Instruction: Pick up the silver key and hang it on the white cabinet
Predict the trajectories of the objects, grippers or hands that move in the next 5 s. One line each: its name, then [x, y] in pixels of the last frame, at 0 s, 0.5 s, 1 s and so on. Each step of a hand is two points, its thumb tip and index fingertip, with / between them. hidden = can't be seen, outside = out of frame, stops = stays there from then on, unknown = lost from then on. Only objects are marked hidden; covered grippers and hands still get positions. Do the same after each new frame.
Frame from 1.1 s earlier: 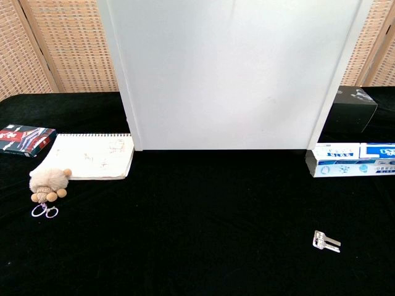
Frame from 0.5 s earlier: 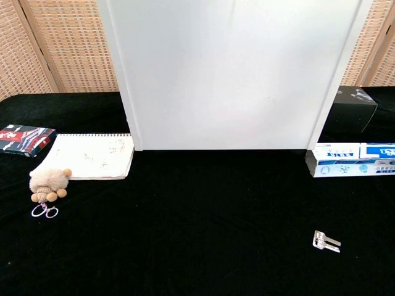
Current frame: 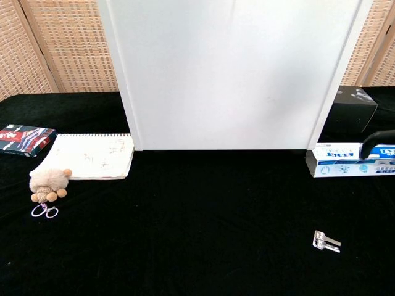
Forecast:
silver keys on a ring: [325, 242] [325, 242] [325, 242] [325, 242] [324, 242] [321, 243] [312, 244] [307, 228] [287, 168] [250, 87] [212, 28]
right robot hand: [394, 194]/[364, 157] [345, 229]/[316, 207] [324, 237]/[307, 226] [317, 238]/[307, 231] [319, 239]/[311, 233] [318, 237]/[313, 234] [315, 232]/[310, 232] [307, 216]/[302, 215] [284, 151]/[279, 152] [252, 67]/[246, 67] [225, 19]/[218, 17]

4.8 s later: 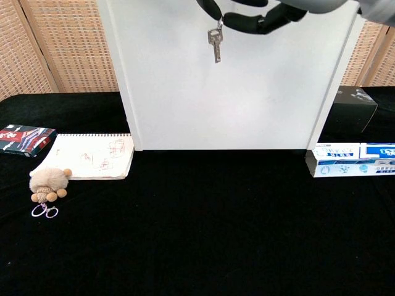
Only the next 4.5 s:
silver keys on a ring: [216, 41] [206, 9] [210, 1] [218, 0] [234, 0] [243, 0] [243, 0] [239, 9] [237, 12] [236, 12]

